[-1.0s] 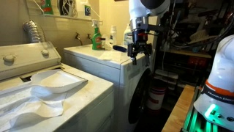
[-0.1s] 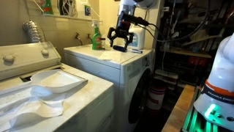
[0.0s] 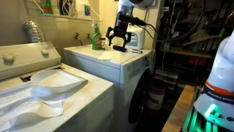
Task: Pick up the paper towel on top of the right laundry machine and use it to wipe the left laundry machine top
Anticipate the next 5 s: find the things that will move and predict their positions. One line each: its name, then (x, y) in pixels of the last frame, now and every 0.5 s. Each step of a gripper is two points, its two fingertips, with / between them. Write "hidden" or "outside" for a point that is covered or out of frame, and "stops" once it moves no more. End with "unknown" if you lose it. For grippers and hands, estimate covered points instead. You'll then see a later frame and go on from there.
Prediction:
white paper towel: (110, 56) (110, 56) (110, 56) (110, 56) (110, 56) (109, 54) (107, 49) (108, 52) (110, 54) (114, 53) (115, 54)
gripper: (123, 48)/(110, 46) (123, 48)/(112, 48) (122, 49)/(111, 48) (119, 52)/(109, 52) (115, 55)/(110, 54) (110, 51)/(109, 51) (106, 42)/(106, 42) (110, 48)/(110, 48) (111, 51)/(111, 51) (112, 52)/(111, 52) (115, 50)/(115, 50)

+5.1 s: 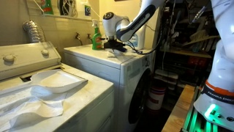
white paper towel: (115, 54) (110, 52) (114, 52) (114, 53) (110, 53) (106, 53) (105, 52) (105, 49) (106, 54) (103, 56) (102, 56)
gripper: (114, 50)/(114, 50) (107, 51)/(107, 51) (115, 52)/(115, 52) (115, 51)/(115, 51) (110, 52)/(109, 52) (107, 53)/(107, 53) (104, 47)/(104, 47) (105, 45)/(104, 45) (109, 49)/(107, 49) (116, 49)/(108, 49) (126, 38)/(115, 39)

